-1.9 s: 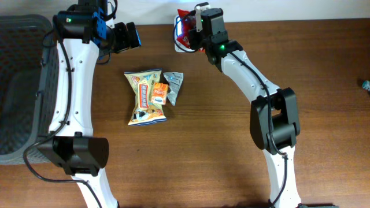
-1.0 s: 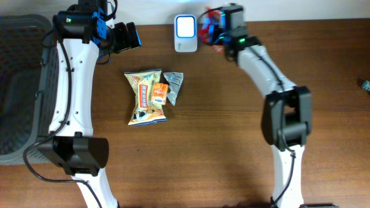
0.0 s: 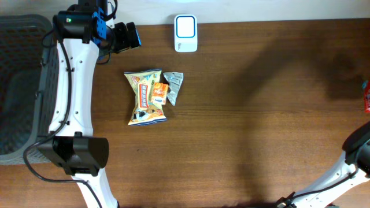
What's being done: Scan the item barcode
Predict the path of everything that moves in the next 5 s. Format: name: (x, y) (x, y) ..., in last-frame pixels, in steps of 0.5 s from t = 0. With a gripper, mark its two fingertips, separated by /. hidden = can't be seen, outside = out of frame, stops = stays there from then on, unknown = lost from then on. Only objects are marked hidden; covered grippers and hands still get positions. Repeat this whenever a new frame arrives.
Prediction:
red snack bag: (368, 96) (367, 116) stops
robot's right gripper: outside outside (312, 65)/(325, 83) (211, 75)/(230, 78) (173, 87)/(193, 80) (173, 86)/(193, 79) (171, 88)/(190, 81) (167, 88)/(186, 81) (152, 94)/(173, 86) (159, 94)/(172, 91) (166, 95)/(167, 95)

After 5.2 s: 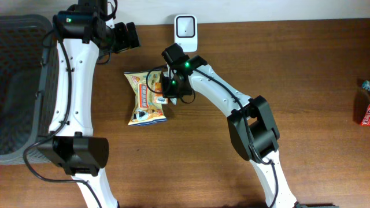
small orange tissue pack: (161, 93) (162, 93) (162, 93) (166, 94) (185, 102) (198, 112) (201, 115) (203, 115) (205, 115) (205, 114) (196, 107)
silver, black and red snack packet: (173, 86) (174, 86) (175, 86) (176, 86) (184, 81) stops
robot's right gripper: (167, 96)/(167, 96) (157, 93)/(169, 93) (152, 99)/(166, 98) (165, 96)/(166, 96) (185, 101)/(185, 101) (197, 115)/(198, 115) (229, 111)/(236, 114) (210, 107)/(218, 109) (202, 113)/(212, 111) (207, 112)/(209, 111) (200, 111)/(200, 111)

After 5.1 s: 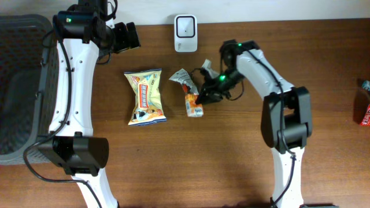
small orange tissue pack: (194, 105) (186, 95) (183, 97) (184, 98) (184, 98) (195, 62) hidden hidden hidden hidden hidden
robot's right gripper: (198, 104)/(198, 104) (189, 93)/(189, 93) (187, 94)/(187, 94) (187, 95)/(187, 95) (187, 95)/(187, 94) (195, 65)/(195, 65) (209, 20)/(209, 20) (196, 18)/(196, 18) (187, 22)/(187, 22) (189, 19)/(189, 19) (193, 18)/(193, 17)

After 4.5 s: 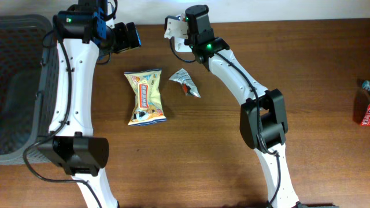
robot's right gripper: (189, 19)/(189, 19) (193, 18)/(193, 17) (199, 21)/(199, 20) (201, 22)/(201, 22) (309, 38)/(309, 38) (360, 78)/(360, 78) (365, 82)/(365, 82) outside outside (313, 65)/(327, 83) (212, 69)/(231, 67)

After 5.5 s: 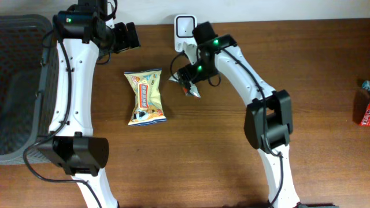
silver, black and red snack packet: (186, 82) (187, 82) (188, 81) (186, 82) (197, 81) (211, 79) (209, 80) (208, 80) (208, 80) (209, 80) (213, 79)
robot's right gripper: (180, 85)/(198, 76) (185, 83)/(194, 80) (188, 82)/(194, 80) (188, 85)/(192, 84) (211, 79)/(215, 79) (215, 84)/(222, 85) (220, 78)/(223, 81) (217, 86)/(221, 88) (199, 83)/(207, 80) (206, 80)/(212, 78) (218, 77)/(218, 77)

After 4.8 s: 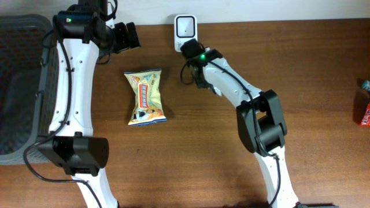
silver, black and red snack packet: (210, 80) (217, 77) (218, 78) (215, 88) (214, 87) (213, 87) (213, 88) (212, 88) (214, 90) (216, 90) (211, 71)
robot's right gripper: (212, 79)/(216, 77) (221, 77)/(221, 77) (221, 78)/(221, 78) (220, 92)/(225, 96) (228, 89)/(235, 91) (215, 91)/(217, 91) (209, 84)/(216, 85) (208, 86)/(216, 88) (211, 89)/(217, 90) (212, 90)/(215, 91) (212, 71)/(212, 71)

